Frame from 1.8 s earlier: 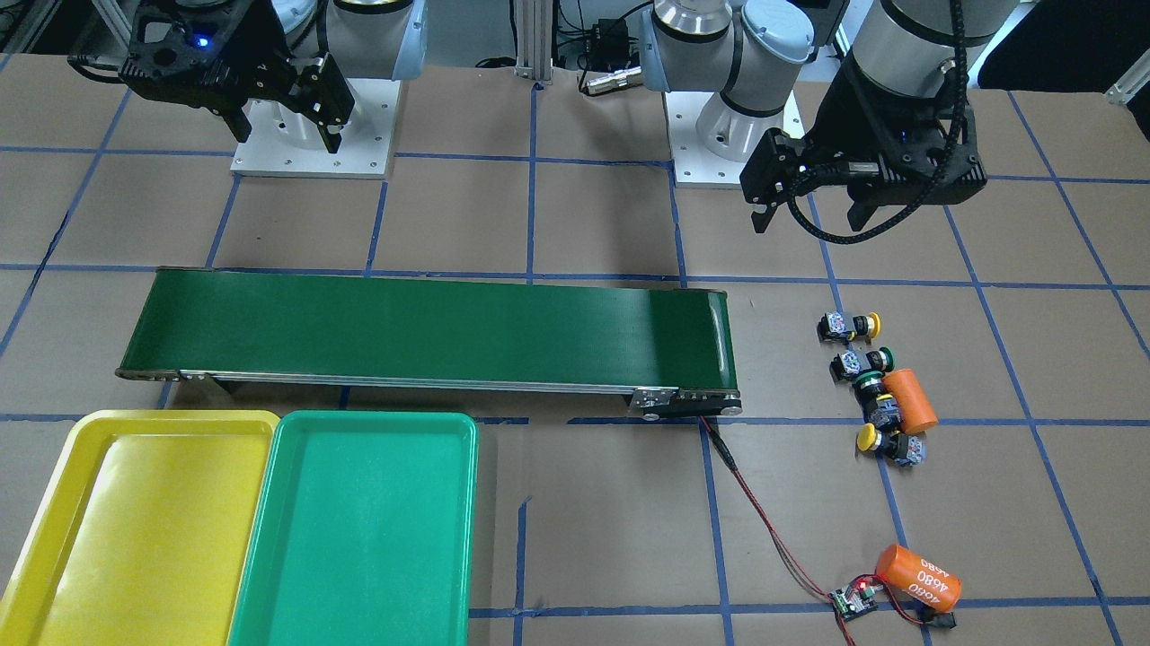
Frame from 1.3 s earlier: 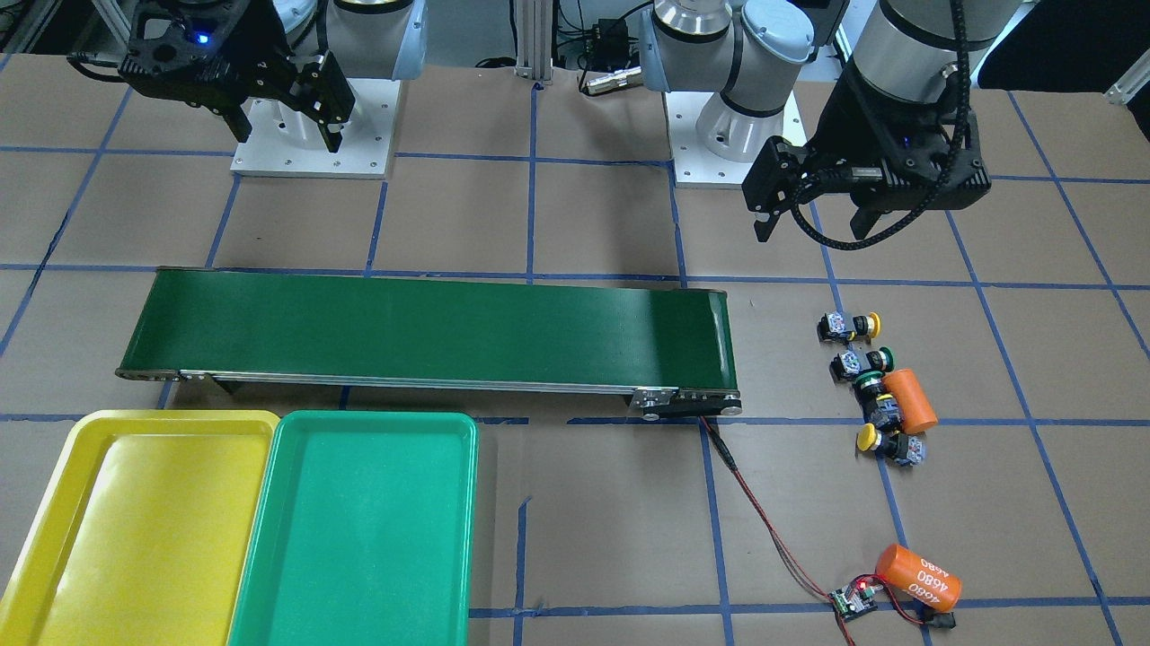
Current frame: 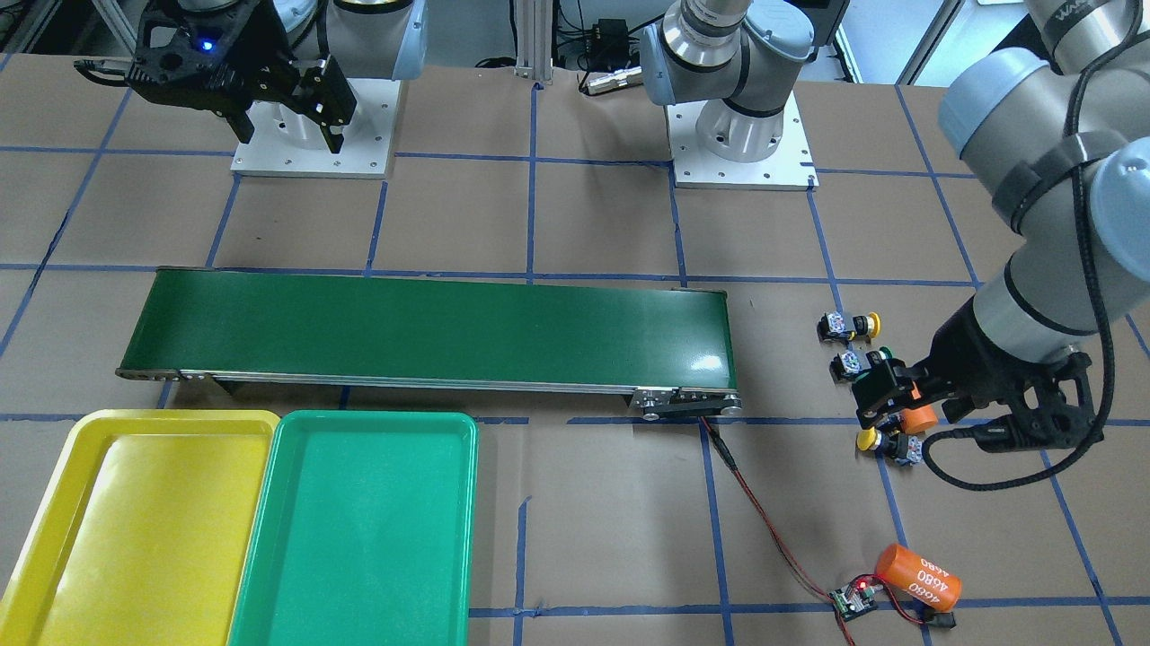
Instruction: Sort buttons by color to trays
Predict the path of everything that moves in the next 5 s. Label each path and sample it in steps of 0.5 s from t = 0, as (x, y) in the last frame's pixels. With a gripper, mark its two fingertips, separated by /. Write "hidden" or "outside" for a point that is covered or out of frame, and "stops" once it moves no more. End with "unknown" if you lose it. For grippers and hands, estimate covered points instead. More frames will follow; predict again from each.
orange cylinder with white 4680 print: (918, 578) (918, 578) (918, 578) (918, 576) (919, 571) (920, 567) (872, 501) (803, 410) (735, 319) (703, 324) (687, 330)
robot's left gripper: (944, 430)/(867, 436) (961, 480)/(898, 499) (944, 528)/(892, 562) (929, 560)/(878, 593) (945, 558)/(896, 591) (930, 565)/(903, 582) (903, 516)/(876, 535) (810, 383)/(787, 409) (739, 306)/(728, 337) (704, 315)/(698, 346) (695, 326)/(690, 358)

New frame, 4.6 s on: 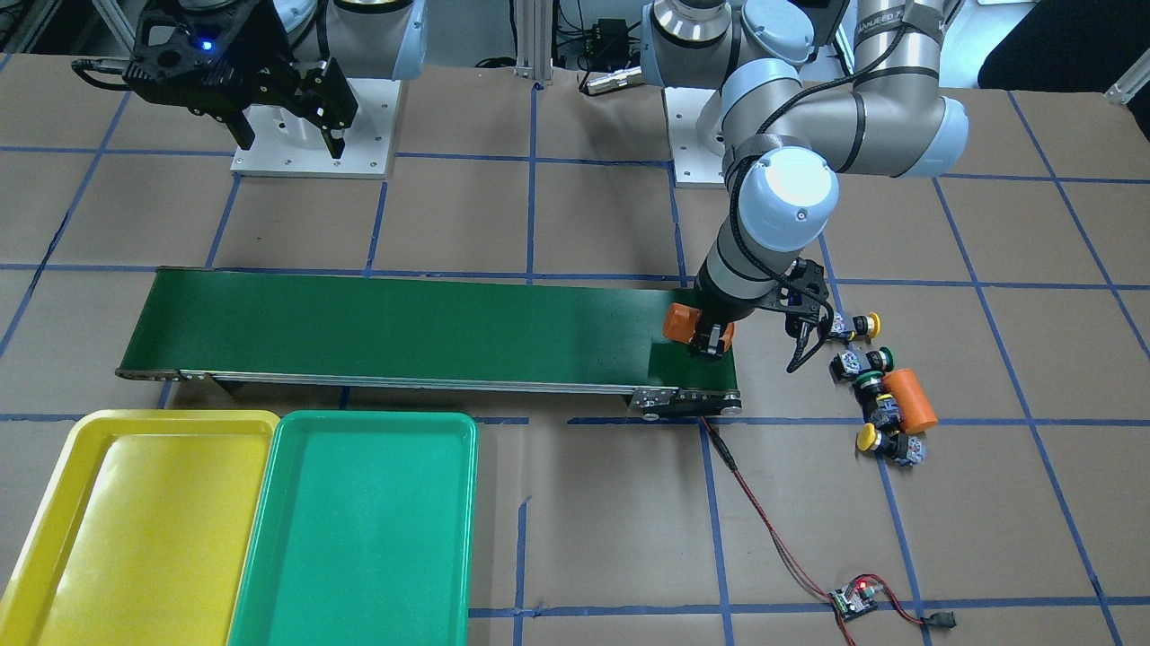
orange cylinder with white 4680 print: (697, 327) (684, 330) (671, 334) (658, 337) (644, 336) (630, 335) (616, 335) (602, 334) (588, 334) (575, 333) (561, 332)
plain orange cylinder: (909, 400) (909, 400) (909, 400) (909, 400) (909, 400) (912, 400) (916, 399) (921, 399) (900, 388) (851, 365) (801, 343)
robot's left gripper: (701, 318)/(696, 349) (694, 326)/(688, 359) (703, 308)/(682, 362) (790, 313)/(755, 357) (924, 336)/(882, 365) (948, 367)/(896, 376) (952, 392)/(897, 392) (947, 405)/(897, 406) (934, 406)/(906, 407) (940, 384)/(913, 390) (843, 344)/(822, 364)
robot's right gripper: (336, 154)/(253, 146) (337, 150)/(255, 141) (337, 148)/(256, 139) (342, 158)/(263, 149) (345, 175)/(266, 166) (339, 183)/(260, 174) stops

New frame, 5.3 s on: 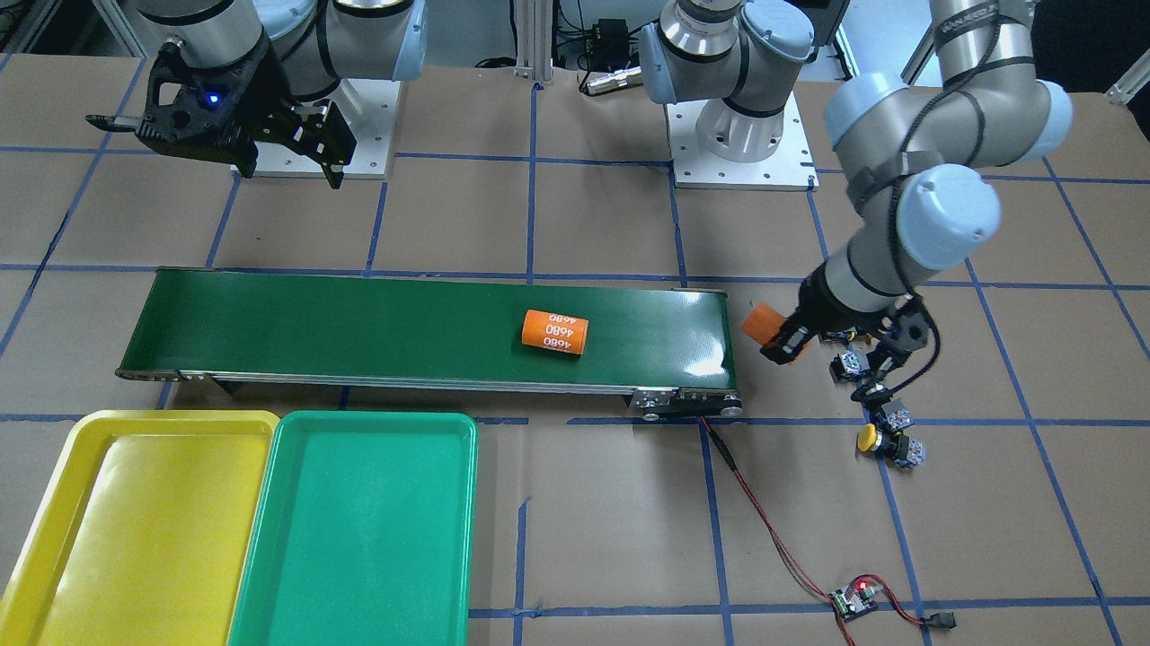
orange cylinder with white 4680 print: (553, 332) (538, 331) (523, 330) (512, 330) (497, 330) (480, 329) (463, 328) (449, 327) (434, 327) (420, 327) (405, 327)
plain orange cylinder: (773, 330) (719, 329) (665, 329) (642, 337) (628, 338) (612, 334) (596, 331) (583, 331) (568, 330) (554, 330) (539, 330)
yellow push button: (889, 443) (889, 443) (889, 443) (889, 443) (889, 443) (889, 443) (889, 443) (889, 441) (891, 435) (896, 424) (797, 374)
robot's left gripper: (756, 322)/(739, 348) (676, 306)/(667, 335) (674, 308)/(665, 342) (728, 300)/(700, 353) (862, 322)/(824, 364) (952, 418)/(903, 450) (943, 457)/(894, 483) (928, 445)/(884, 471) (898, 438)/(876, 453) (913, 429)/(894, 446) (816, 370)/(800, 392)

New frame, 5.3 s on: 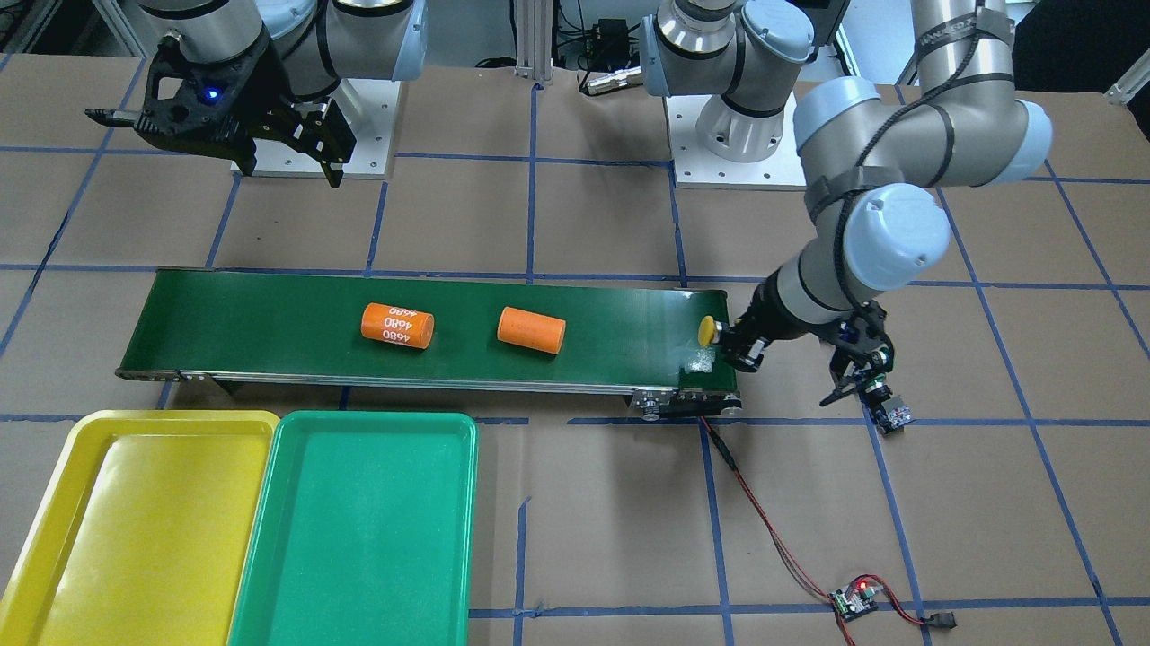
orange cylinder with white 4680 print: (397, 327) (382, 326) (366, 325) (351, 325) (338, 324) (325, 324) (311, 323) (292, 322) (273, 321) (256, 320) (240, 319)
plain orange cylinder: (530, 330) (515, 330) (500, 329) (486, 328) (474, 326) (461, 324) (448, 323) (430, 322) (411, 321) (394, 320) (379, 319)
yellow push button: (726, 339) (698, 338) (670, 337) (646, 336) (634, 336) (621, 336) (608, 335) (590, 335) (571, 334) (555, 334) (540, 333)
green push button: (886, 407) (886, 407) (886, 407) (886, 407) (886, 406) (886, 405) (881, 402) (851, 390) (820, 378) (726, 351) (672, 337)
robot's left gripper: (742, 330)/(730, 355) (676, 319)/(668, 345) (681, 326)/(670, 362) (771, 325)/(745, 375) (897, 358)/(859, 392) (917, 392)/(869, 411) (916, 396)/(869, 404) (907, 404)/(884, 408) (836, 376)/(818, 391) (710, 336)/(700, 359) (676, 321)/(667, 345)
robot's right gripper: (335, 180)/(255, 170) (334, 181)/(254, 170) (330, 180)/(250, 168) (322, 181)/(246, 162) (313, 179)/(239, 155) (310, 180)/(237, 154) (307, 184)/(241, 150) (306, 190)/(250, 149) (305, 223)/(265, 171) (324, 244)/(290, 191) (347, 259)/(322, 204)

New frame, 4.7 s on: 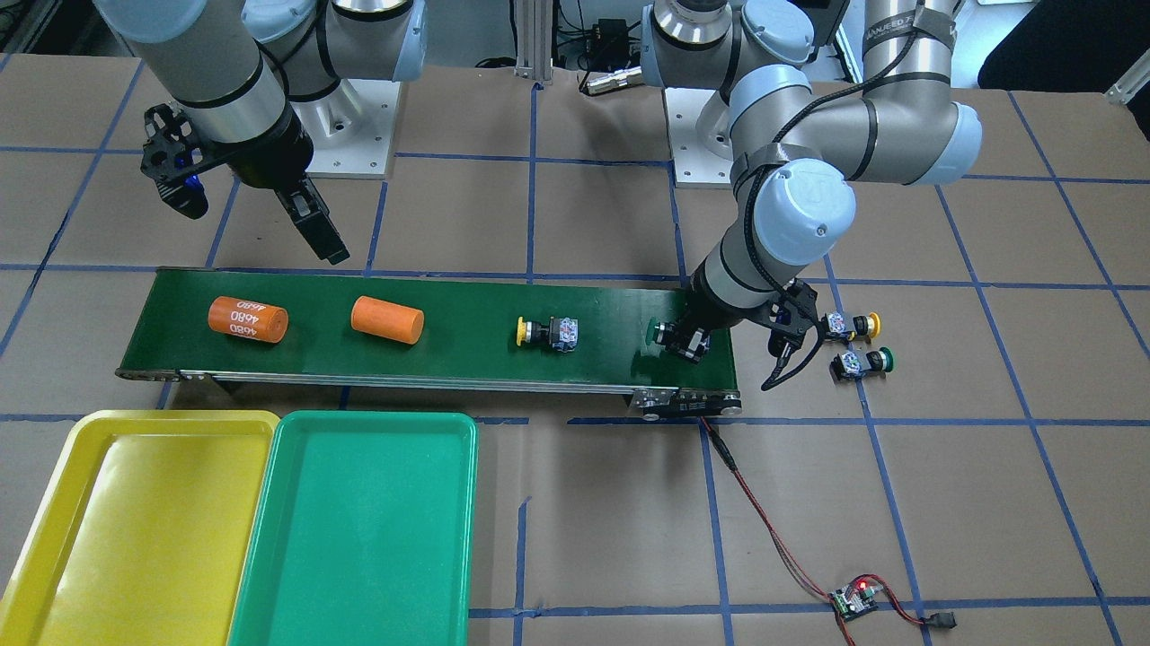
orange cylinder with white 4680 print: (248, 319) (233, 319) (218, 318) (202, 317) (185, 317) (167, 316) (149, 316) (130, 316) (101, 314) (75, 312) hidden
plain orange cylinder: (386, 319) (372, 319) (358, 318) (342, 317) (325, 317) (307, 316) (292, 315) (277, 314) (264, 313) (251, 312) (234, 311)
yellow push button: (548, 334) (534, 333) (519, 332) (504, 332) (487, 332) (471, 332) (456, 333) (441, 335) (425, 339) (383, 360) (297, 406)
green push button: (679, 337) (665, 336) (651, 335) (635, 334) (619, 334) (602, 334) (587, 333) (572, 332) (559, 332) (546, 332) (530, 331)
green push button: (862, 364) (862, 364) (862, 364) (862, 364) (862, 364) (862, 364) (865, 365) (868, 366) (870, 366) (845, 359) (773, 339)
robot's left gripper: (684, 326)/(675, 349) (682, 312)/(667, 355) (746, 311)/(713, 358) (853, 335)/(801, 356) (880, 367)/(819, 357) (878, 379)/(823, 352) (877, 379)/(825, 348) (885, 392)/(834, 361) (874, 395)/(850, 381) (837, 387)/(813, 369) (721, 352)/(704, 330)
robot's right gripper: (338, 255)/(310, 201) (360, 266)/(337, 211) (396, 299)/(376, 245) (423, 330)/(403, 275) (442, 331)/(427, 275) (449, 339)/(438, 283) (454, 352)/(444, 295) (456, 353)/(447, 305) (445, 350)/(439, 323) (381, 370)/(376, 341) (276, 419)/(270, 389)

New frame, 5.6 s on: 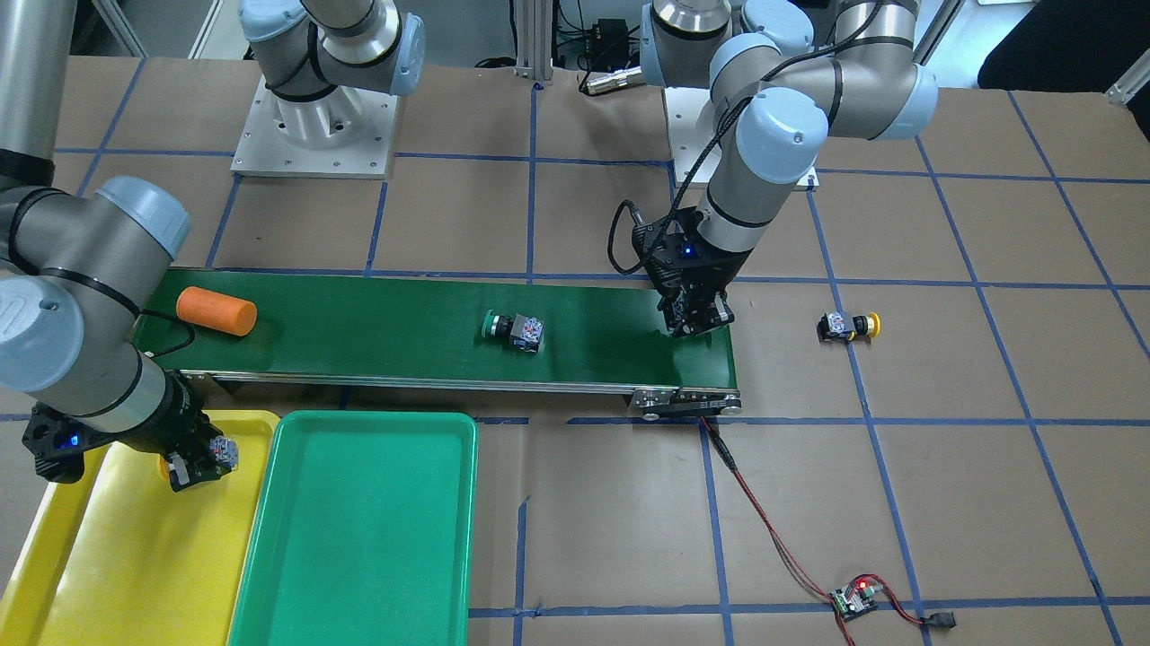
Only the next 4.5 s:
plain orange cylinder: (216, 310) (198, 310) (181, 309) (164, 308) (146, 308) (128, 307) (139, 294) (150, 281) (156, 275) hidden
green push button: (512, 330) (496, 329) (481, 329) (465, 329) (449, 329) (433, 330) (420, 343) (406, 356) (393, 393) (381, 458)
green push button: (692, 316) (675, 319) (659, 322) (643, 323) (627, 323) (611, 323) (597, 322) (582, 322) (568, 321) (553, 321)
yellow push button: (848, 327) (848, 327) (848, 327) (848, 327) (848, 327) (848, 327) (851, 327) (854, 327) (835, 327) (793, 328)
robot's left gripper: (673, 332)/(661, 309) (680, 340)/(654, 292) (753, 349)/(717, 298) (846, 352)/(803, 303) (854, 342)/(823, 292) (850, 341)/(821, 292) (848, 350)/(818, 304) (843, 348)/(823, 313) (842, 342)/(830, 321) (783, 347)/(774, 323)
robot's right gripper: (222, 471)/(215, 439) (220, 480)/(207, 417) (298, 429)/(283, 368) (376, 390)/(365, 329) (419, 377)/(413, 317) (432, 369)/(426, 310) (427, 363)/(421, 308) (420, 357)/(416, 329) (386, 403)/(382, 373) (381, 473)/(376, 441)

